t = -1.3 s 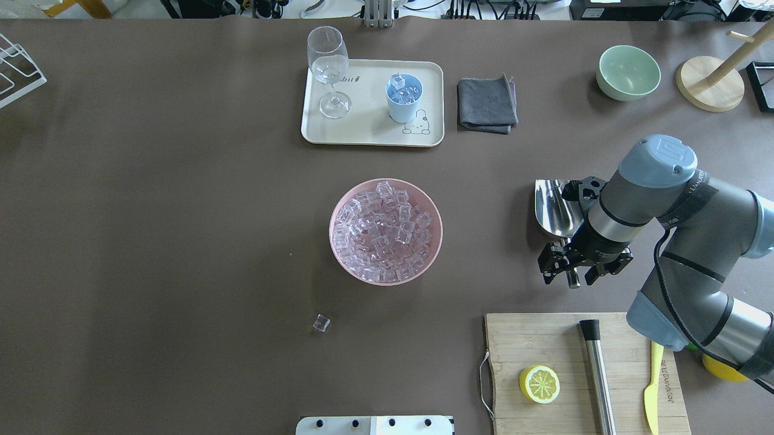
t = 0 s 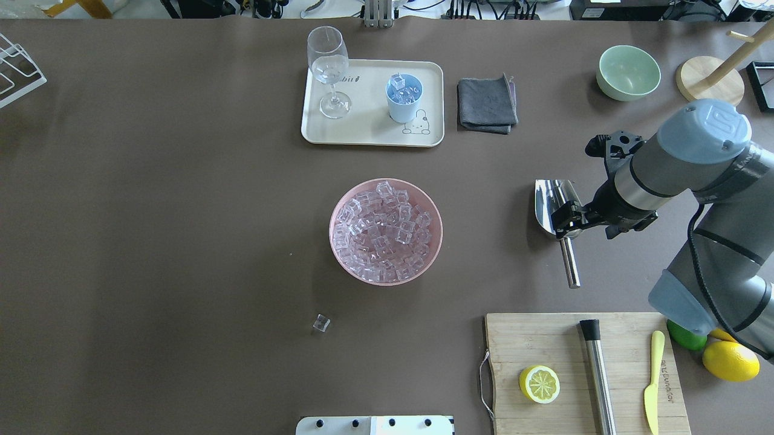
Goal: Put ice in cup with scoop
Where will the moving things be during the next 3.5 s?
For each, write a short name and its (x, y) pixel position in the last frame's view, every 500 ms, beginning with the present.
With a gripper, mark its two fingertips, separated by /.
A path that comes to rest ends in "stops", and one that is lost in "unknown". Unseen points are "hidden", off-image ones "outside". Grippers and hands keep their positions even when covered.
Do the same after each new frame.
robot's right gripper: (556, 238)/(602, 238) (619, 210)/(667, 206) (761, 203)/outside outside outside stops

